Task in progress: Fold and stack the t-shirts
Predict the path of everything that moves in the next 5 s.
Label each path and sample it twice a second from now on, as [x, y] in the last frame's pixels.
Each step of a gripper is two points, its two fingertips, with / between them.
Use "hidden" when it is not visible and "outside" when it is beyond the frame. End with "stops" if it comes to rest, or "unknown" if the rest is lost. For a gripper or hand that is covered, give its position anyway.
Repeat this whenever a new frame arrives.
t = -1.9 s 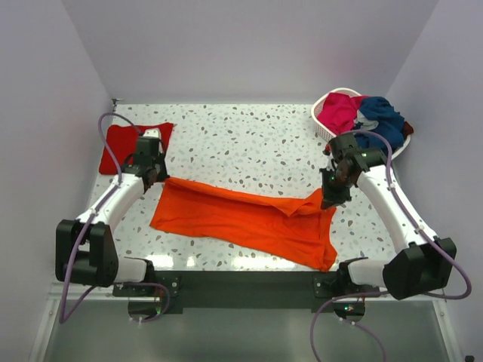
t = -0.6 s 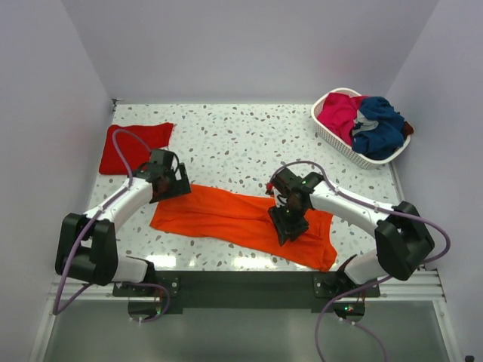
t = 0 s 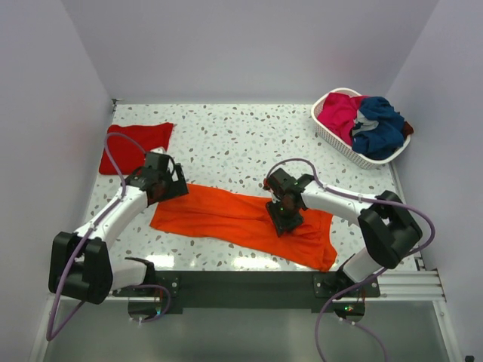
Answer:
robot's left gripper: [160, 198]/[185, 191] [158, 204]/[183, 197] [158, 207]/[183, 200] [158, 207]/[182, 200] [158, 199]/[183, 192] [168, 193]/[191, 186] [172, 196]/[194, 189] [167, 198]/[189, 188] [165, 199]/[187, 189] [164, 191]/[187, 181] [171, 203]/[194, 196]
robot's right gripper: [278, 235]/[287, 231] [282, 231]/[285, 229] [282, 227]/[282, 227] [280, 236]/[280, 236] [278, 217]/[291, 215] [311, 196]/[325, 200] [319, 205]/[326, 207] [328, 206]/[328, 206] [325, 201]/[339, 207] [309, 198]/[327, 201] [304, 209]/[320, 213]

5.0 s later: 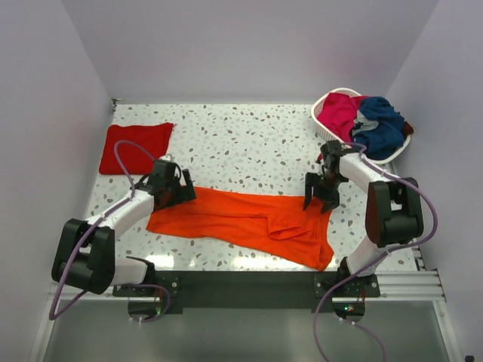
orange t-shirt: [249, 222] [248, 222] [251, 199] [246, 195] [246, 195] [247, 193] [248, 186] stops
robot's left gripper: [171, 203]/[194, 196] [172, 205]/[195, 198] [176, 212]/[198, 203] [180, 209]/[202, 199] [179, 213]/[202, 204] [181, 215]/[203, 207] [197, 214]/[219, 207] [216, 229]/[240, 222] [228, 207]/[253, 204] [217, 227]/[242, 225] [227, 233]/[251, 232]
robot's right gripper: [304, 208]/[321, 212] [302, 210]/[318, 214] [290, 163]/[305, 168] [279, 141]/[294, 147] [280, 146]/[297, 151] [284, 173]/[301, 177] [278, 156]/[295, 161] [263, 134]/[277, 141] [256, 134]/[271, 141] [262, 138]/[278, 143] [264, 153]/[281, 157]

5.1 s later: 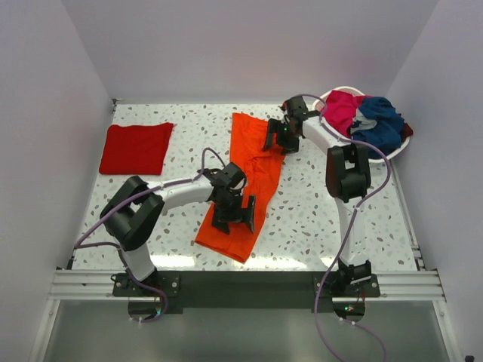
robot's left gripper: [230, 233]/[253, 232] [245, 232]/[266, 230] [255, 222]/[276, 219] [236, 212]/[259, 211] [213, 221]/[236, 220] [207, 227]/[229, 226] [204, 235]/[224, 232] [202, 232]/[222, 230] [200, 236]/[220, 233] [209, 245]/[228, 242] [210, 248]/[225, 245]
robot's right gripper: [264, 150]/[281, 154] [263, 145]/[280, 148] [263, 145]/[280, 149] [270, 145]/[290, 148] [268, 197]/[288, 199] [261, 220]/[282, 223] [263, 241]/[280, 244] [262, 249]/[276, 251] [267, 253]/[271, 253] [269, 254]/[274, 254] [272, 255]/[277, 256]

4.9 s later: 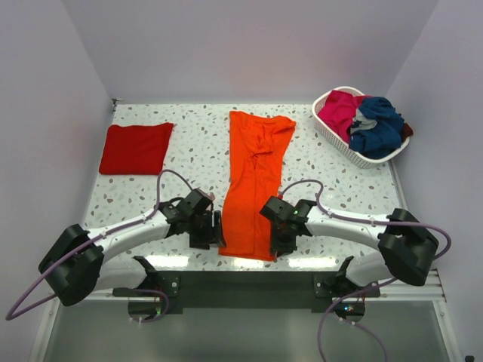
orange t-shirt: [254, 183] [254, 183] [254, 183] [254, 183] [254, 183] [254, 184] [254, 185] [253, 186] [254, 180] [256, 173] [257, 165]
robot's left gripper: [210, 247]/[225, 245] [209, 251]/[224, 249] [212, 250]/[226, 249] [217, 251]/[226, 251] [222, 254]/[223, 254] [221, 257]/[221, 257] [222, 258]/[222, 258] [221, 259]/[221, 259] [231, 243]/[231, 243] [236, 210]/[236, 210] [234, 177]/[234, 177]
robot's right gripper: [271, 255]/[276, 255] [273, 255]/[278, 256] [270, 253]/[275, 254] [270, 253]/[275, 254] [272, 253]/[273, 253] [275, 255]/[278, 256] [270, 259]/[279, 261] [273, 262]/[273, 262] [274, 251]/[274, 251] [276, 214]/[276, 214] [279, 178]/[279, 178]

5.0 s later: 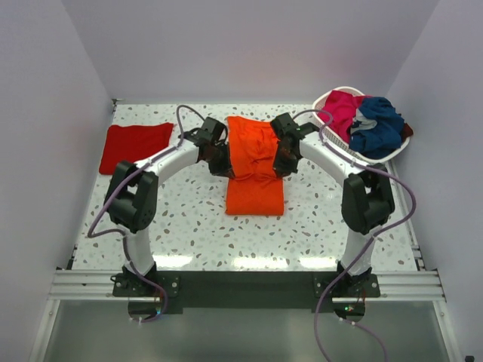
robot's left gripper: [234, 176]/[234, 176] [236, 159]/[237, 159] [217, 169]/[238, 163] [212, 192]/[231, 188] [214, 194]/[232, 190] [218, 200]/[235, 197] [219, 205]/[234, 202] [226, 205]/[237, 204] [233, 206]/[233, 206] [231, 198]/[231, 198] [226, 201]/[226, 201]
robot's right gripper: [279, 176]/[279, 176] [282, 166]/[284, 166] [277, 168]/[297, 174] [278, 197]/[292, 202] [276, 194]/[288, 199] [274, 203]/[286, 206] [273, 207]/[284, 210] [277, 209]/[283, 210] stops

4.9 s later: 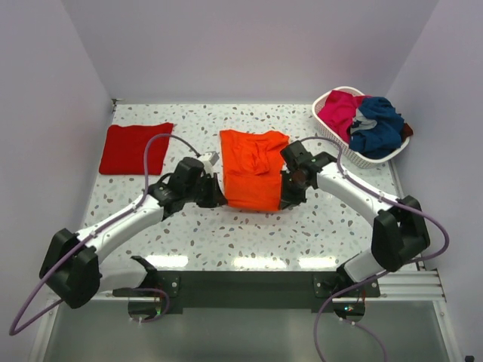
orange t-shirt: [254, 170] [250, 185] [249, 190] [250, 189] [251, 183] [251, 179] [251, 179] [251, 179] [252, 180] [256, 182] [258, 182]
robot's left gripper: [226, 201]/[226, 201] [218, 213]/[218, 213] [218, 206]/[218, 206] [220, 186]/[220, 186] [223, 167]/[223, 167] [208, 149]/[230, 145] [211, 182]/[229, 177] [211, 181]/[229, 174] [214, 184]/[230, 175] [240, 184]/[256, 177] [247, 184]/[248, 184]
robot's right gripper: [281, 207]/[282, 207] [278, 222]/[279, 222] [275, 206]/[276, 206] [276, 187]/[277, 187] [276, 167]/[277, 168] [267, 147]/[289, 151] [263, 171]/[281, 174] [262, 181]/[280, 184] [263, 183]/[281, 185] stops

